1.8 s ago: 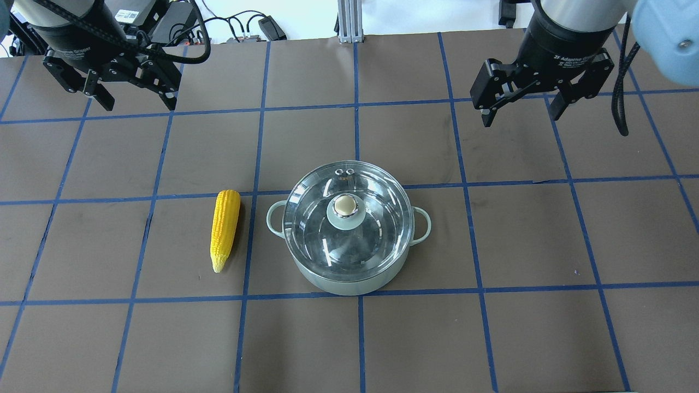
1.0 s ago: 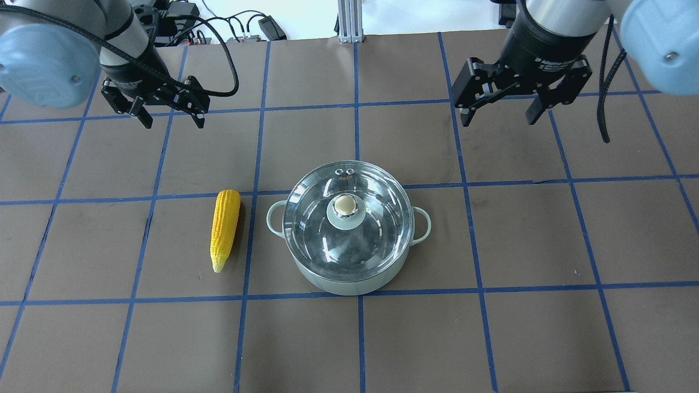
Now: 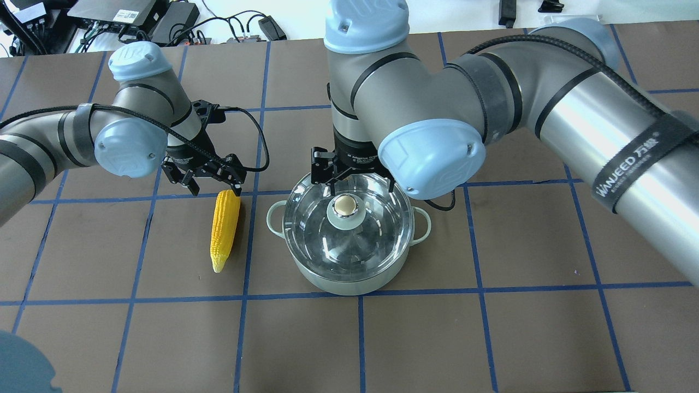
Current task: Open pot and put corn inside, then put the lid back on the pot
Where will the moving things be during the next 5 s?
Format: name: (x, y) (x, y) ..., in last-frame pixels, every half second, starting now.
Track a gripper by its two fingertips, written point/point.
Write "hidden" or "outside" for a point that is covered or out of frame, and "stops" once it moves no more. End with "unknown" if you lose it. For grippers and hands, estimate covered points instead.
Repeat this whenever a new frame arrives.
yellow corn cob: (225, 229) (225, 229) (225, 229) (224, 229) (219, 226) (187, 174) (177, 163) (178, 160) (226, 172) (298, 202) (322, 223)
glass pot lid with knob: (348, 221) (348, 221) (348, 221) (348, 221) (348, 221) (348, 221) (351, 207) (363, 187) (428, 146) (499, 133) (508, 141)
robot's left gripper: (197, 188)/(236, 188) (205, 210)/(243, 210) (211, 221)/(247, 221) (221, 227)/(242, 226) (216, 219)/(234, 217) (186, 169)/(203, 167) (163, 150)/(182, 148) (167, 151)/(186, 148) (212, 159)/(231, 156) (290, 185)/(310, 184) (319, 216)/(337, 215)
robot's right gripper: (336, 190)/(389, 188) (327, 191)/(377, 189) (324, 198)/(372, 196) (322, 204)/(366, 202) (325, 206)/(363, 205) (331, 207)/(358, 206) (332, 203)/(358, 203) (343, 170)/(371, 171) (417, 120)/(448, 122) (491, 111)/(522, 111) (497, 121)/(529, 122)

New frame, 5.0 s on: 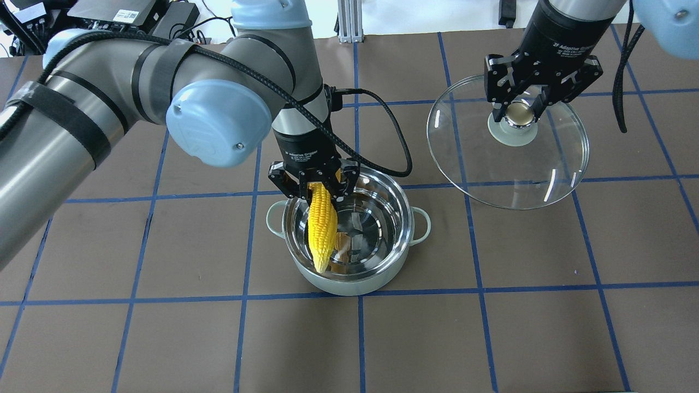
yellow corn cob: (322, 223) (332, 225) (340, 227) stops
glass pot lid with knob: (508, 141) (508, 143) (508, 145) (507, 145) (470, 154) (391, 180) (352, 206) (348, 218) stops
robot's left gripper: (319, 216)/(337, 215) (328, 214)/(345, 213) (330, 212)/(348, 212) (302, 186)/(348, 184) (215, 117)/(264, 118) (141, 92)/(195, 92) (138, 94)/(193, 93) (149, 100)/(204, 99) stops
robot's right gripper: (497, 121)/(529, 122) (498, 123)/(529, 123) (498, 123)/(529, 123) (495, 124)/(527, 124) (464, 131)/(496, 132) (370, 157)/(399, 158) (336, 187)/(363, 188) (333, 202)/(359, 204) (333, 204)/(359, 206) (334, 202)/(360, 205) (333, 197)/(359, 200)

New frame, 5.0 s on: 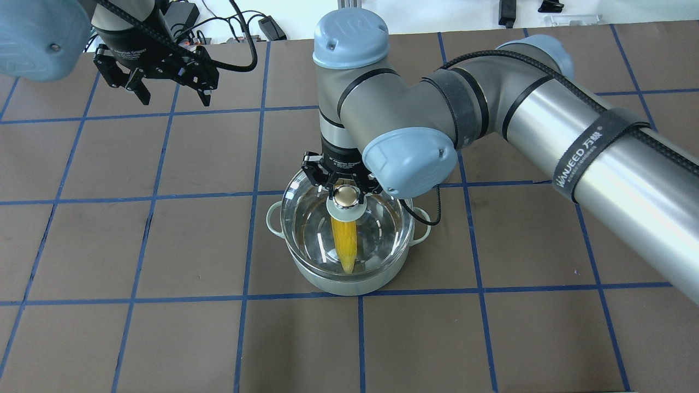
robot's left gripper: (151, 101)/(206, 101) (151, 101)/(206, 102) (151, 101)/(206, 102) (151, 104)/(206, 105) (151, 106)/(205, 107) (152, 110)/(207, 111) (152, 110)/(207, 111) stops

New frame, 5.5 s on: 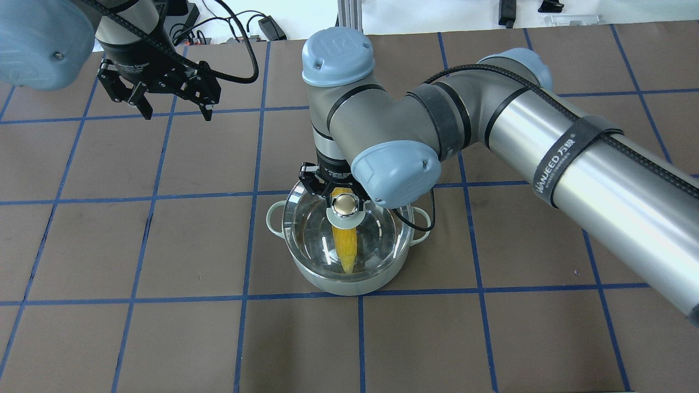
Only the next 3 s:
robot's left gripper: (153, 116)/(207, 116) (153, 116)/(207, 116) (153, 118)/(207, 118) (159, 117)/(213, 115) (162, 118)/(217, 114) (163, 127)/(218, 123) (164, 126)/(219, 122)
robot's right gripper: (332, 204)/(358, 207) (321, 195)/(369, 201) (360, 147)/(413, 153) (453, 116)/(511, 120) (468, 116)/(528, 119) stops

